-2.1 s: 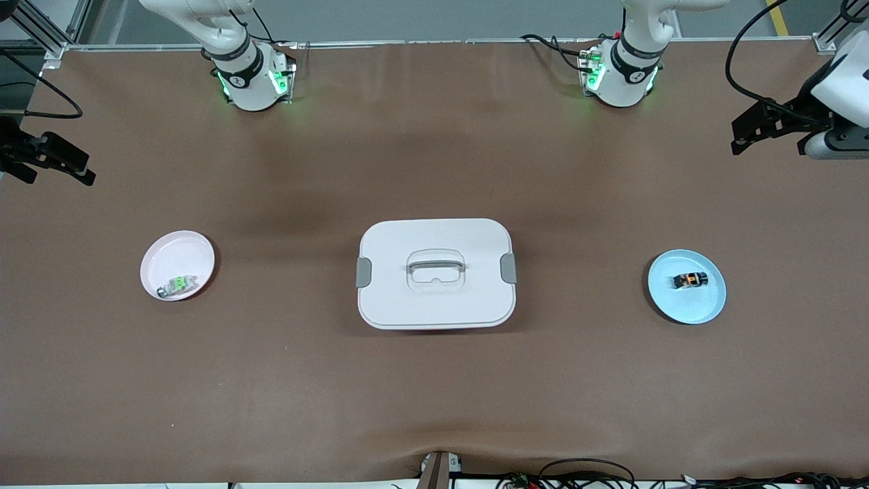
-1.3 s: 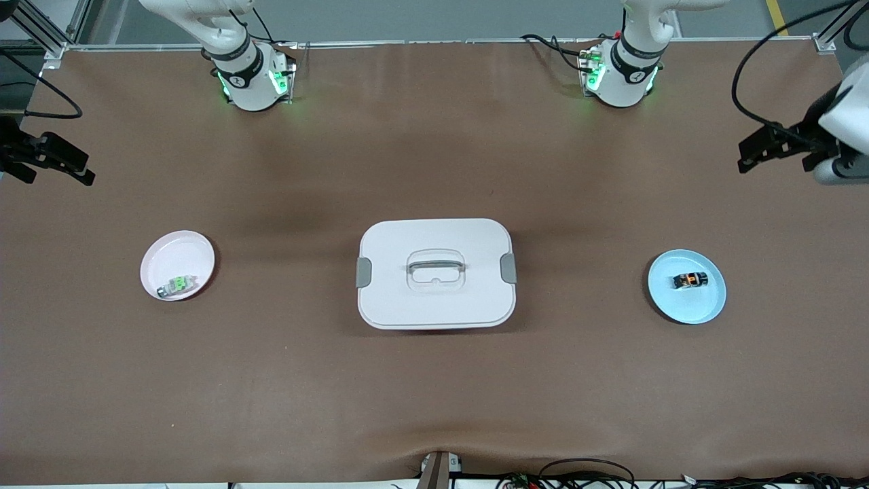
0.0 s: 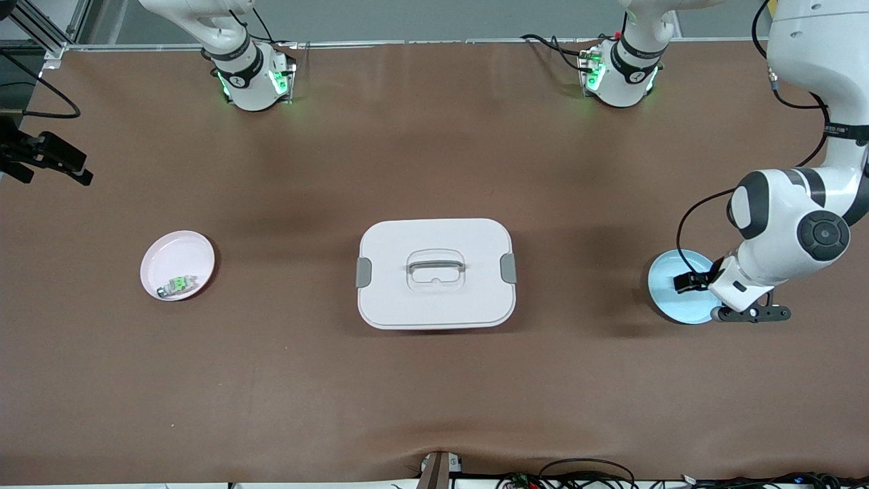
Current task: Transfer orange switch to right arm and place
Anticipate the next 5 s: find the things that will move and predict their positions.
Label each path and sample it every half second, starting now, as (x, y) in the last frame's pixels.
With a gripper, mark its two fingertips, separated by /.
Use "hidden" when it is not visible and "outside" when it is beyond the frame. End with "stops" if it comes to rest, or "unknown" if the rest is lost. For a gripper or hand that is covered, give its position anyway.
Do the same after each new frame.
robot's left gripper: (681, 290)/(721, 289) (682, 285)/(721, 283) (673, 286)/(709, 284) (675, 286)/(711, 283) (676, 286)/(712, 282) (679, 285)/(714, 281) (677, 285)/(712, 279) (675, 283)/(710, 277) (675, 283)/(707, 277) (675, 283)/(701, 278) (671, 291)/(696, 284)

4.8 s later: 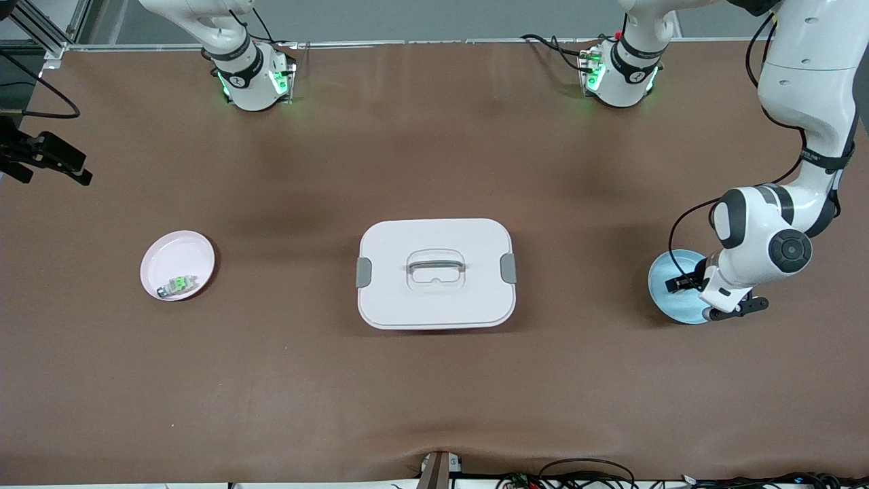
orange and black switch: (686, 283) (677, 285) (637, 264) (570, 229) (508, 198) (475, 189) (443, 180) (427, 174) (425, 173) stops
robot's left gripper: (672, 287)/(697, 280) (670, 290)/(695, 282) (627, 266)/(649, 252) (551, 232)/(573, 211) (495, 197)/(515, 172) (453, 177)/(471, 149) (422, 175)/(440, 147) (417, 172)/(436, 144) stops
robot's right gripper: (32, 178)/(87, 181) (52, 179)/(107, 179) (126, 152)/(180, 147) (247, 138)/(294, 134) (337, 150)/(376, 148) (390, 150)/(418, 147) (411, 146)/(438, 145) (417, 161)/(444, 162) (421, 163)/(448, 165) (425, 159)/(451, 162) (436, 159)/(448, 161)

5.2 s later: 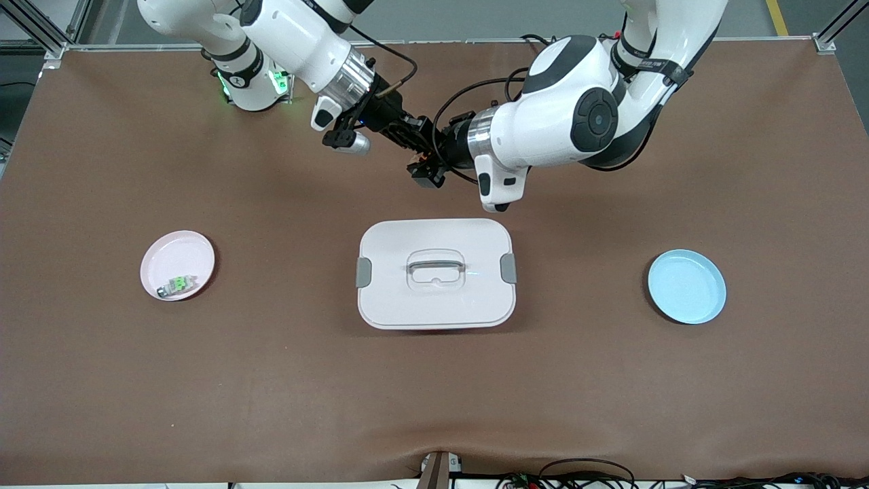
orange and black switch: (421, 168) (419, 168) (407, 162) (347, 161) (274, 180) (206, 203) (168, 228) (151, 251) (156, 255) (168, 253) (180, 251)
robot's left gripper: (412, 169)/(431, 141) (412, 169)/(431, 141) (419, 184)/(444, 147) (473, 210)/(500, 175) (546, 229)/(583, 203) (632, 240)/(677, 220) (669, 226)/(720, 214) (697, 190)/(754, 186) (710, 176)/(768, 173) stops
robot's right gripper: (435, 158)/(448, 159) (434, 158)/(447, 159) (426, 153)/(439, 155) (349, 153)/(368, 150) (256, 180)/(276, 171) (195, 203)/(213, 190) (130, 246)/(145, 231) (133, 263)/(145, 248) (153, 264)/(160, 249) (165, 261)/(172, 246) (171, 261)/(178, 246)

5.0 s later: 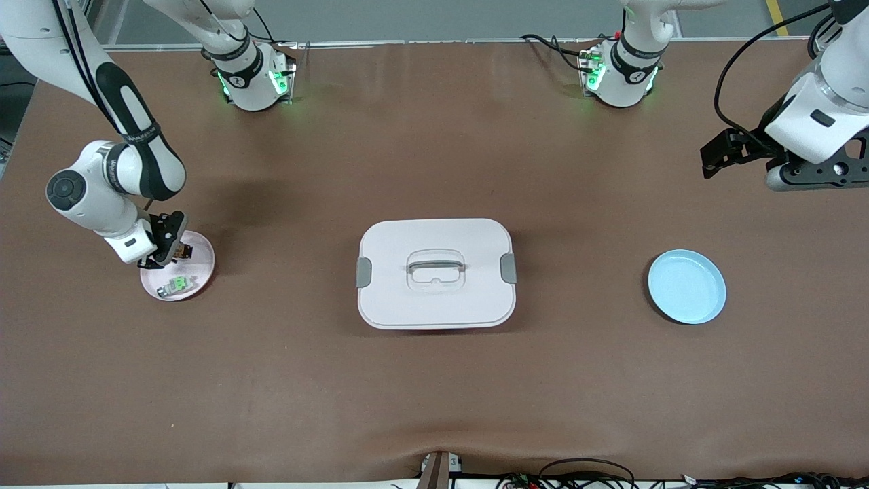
robot's right gripper: (171, 260)/(178, 246) (171, 261)/(178, 244) (165, 267)/(179, 236) (158, 266)/(172, 233) (154, 261)/(172, 228) (150, 249)/(177, 223) (140, 245)/(176, 237) (112, 264)/(151, 263) (99, 263)/(140, 262) (91, 235)/(134, 238) (58, 193)/(106, 195)

